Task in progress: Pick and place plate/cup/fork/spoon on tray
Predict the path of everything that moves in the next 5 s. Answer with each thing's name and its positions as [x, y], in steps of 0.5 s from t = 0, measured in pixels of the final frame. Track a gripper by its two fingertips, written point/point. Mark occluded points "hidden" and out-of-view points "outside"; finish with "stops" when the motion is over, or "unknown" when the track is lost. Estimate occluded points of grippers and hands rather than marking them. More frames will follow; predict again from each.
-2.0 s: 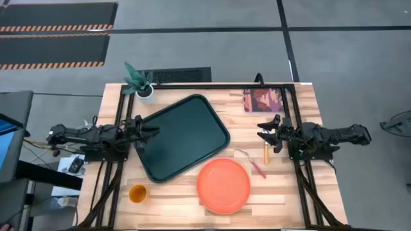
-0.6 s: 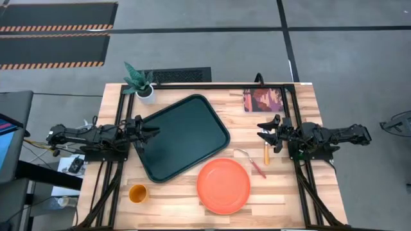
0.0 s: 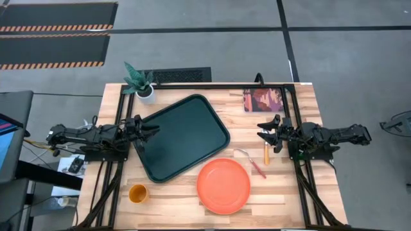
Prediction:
coral plate: [223, 186] [223, 186] [223, 186] [223, 186] [223, 186] [223, 186] [224, 185] [225, 185] [227, 186] [229, 187] [233, 185]
robot's left gripper: [159, 127]/[159, 130] [158, 125]/[158, 126] [156, 119]/[156, 120] [152, 114]/[151, 114] [151, 112]/[147, 115] [153, 121]/[154, 125] [150, 120]/[152, 125] [147, 118]/[151, 124] [146, 116]/[150, 121] stops
robot's right gripper: [257, 133]/[257, 125] [257, 131]/[258, 123] [257, 130]/[258, 123] [260, 124]/[258, 121] [271, 108]/[269, 105] [250, 143]/[252, 135] [244, 165]/[247, 156] [238, 169]/[243, 160] [237, 167]/[242, 159] [238, 167]/[243, 159] [241, 164]/[242, 163]

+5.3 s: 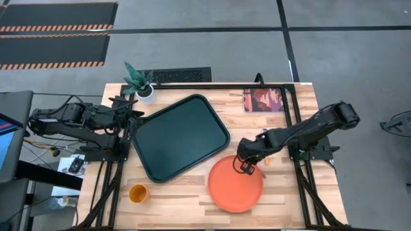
coral plate: [235, 184] [222, 164] [209, 145] [200, 133] stops
orange cup: [139, 194] [139, 194] [139, 194] [139, 194] [139, 194] [139, 194] [139, 194] [138, 194] [138, 197] [143, 197] [158, 170]
robot's left gripper: [145, 114]/[150, 118] [145, 114]/[150, 118] [145, 112]/[150, 117] [145, 113]/[150, 118] [146, 116]/[150, 121] [150, 158]/[152, 166] [137, 182]/[138, 193] [135, 180]/[136, 191] [132, 183]/[134, 190] [136, 196]/[136, 196] [148, 160]/[148, 160]
robot's right gripper: [246, 160]/[246, 160] [229, 125]/[229, 125] [212, 119]/[213, 119] [214, 118]/[214, 117] [213, 118]/[216, 115] [215, 109]/[219, 104] [224, 113]/[227, 107] [224, 117]/[227, 110] stops

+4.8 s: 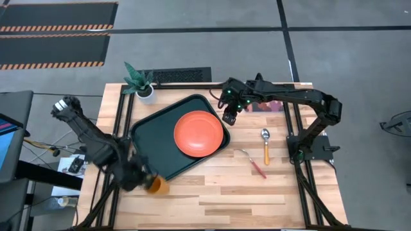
orange cup: [157, 185] [159, 159] [161, 142] [163, 125] [164, 120] [164, 119] [164, 119] [164, 119] [165, 119] [170, 109] [176, 97]
robot's left gripper: [148, 182]/[148, 182] [150, 139]/[150, 139] [152, 122]/[152, 122] [155, 119]/[155, 119] [158, 113]/[161, 114] [157, 111]/[164, 114] [149, 99]/[156, 100] [140, 96]/[146, 96] [140, 97]/[146, 97] stops
robot's right gripper: [223, 115]/[226, 110] [222, 115]/[225, 110] [221, 115]/[223, 109] [220, 114]/[223, 109] [220, 114]/[222, 109] [211, 108]/[214, 103] [184, 104]/[188, 97] [171, 109]/[175, 102] [169, 116]/[172, 110] [172, 113]/[172, 112] [183, 85]/[183, 84]

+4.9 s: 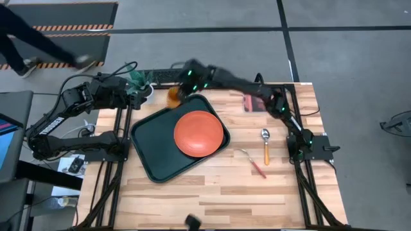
orange cup: [175, 98] [186, 96] [191, 99] stops
pink-handled fork: [252, 162] [252, 162] [252, 162] [252, 162] [252, 162] [252, 162] [252, 162] [252, 162] [254, 161] [242, 146] [204, 130]
robot's right gripper: [179, 89]/[179, 89] [193, 87]/[193, 86] [195, 94]/[196, 94] [195, 93]/[196, 92] [195, 92]/[199, 87] [234, 104]/[239, 98] [249, 148]/[255, 143] [246, 153]/[251, 147] [247, 153]/[250, 150] [241, 145]/[241, 145] [197, 113]/[197, 113]

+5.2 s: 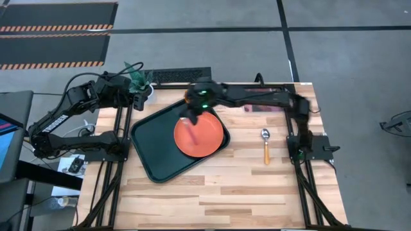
pink-handled fork: [188, 126] [159, 142] [160, 153] [162, 151] [162, 151] [163, 153] [162, 154] [163, 149] [164, 153] stops
robot's right gripper: [179, 116]/[179, 116] [150, 131]/[150, 131] [151, 143]/[151, 143] [153, 143]/[153, 142] [154, 143]/[154, 142] [154, 145]/[154, 144] [154, 145]/[155, 143] [156, 143]/[158, 138] [159, 147]/[159, 141] [159, 142]/[159, 134] [199, 113]/[203, 106]

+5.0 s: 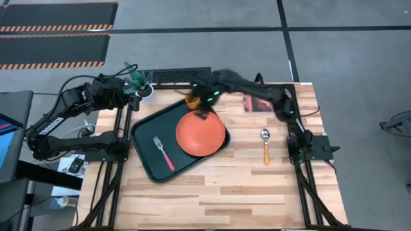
yellow-handled spoon: [266, 146] [266, 146] [266, 146] [264, 146] [263, 146] [257, 152] [252, 158] [250, 161] stops
robot's right gripper: [199, 113]/[203, 106] [250, 131]/[257, 127] [264, 143]/[273, 141] [262, 142]/[268, 141] [259, 142]/[259, 142] [241, 137]/[241, 137] [247, 154]/[247, 154] [249, 157]/[253, 156] [252, 148]/[258, 143] [249, 140]/[251, 133] [247, 147]/[248, 141]

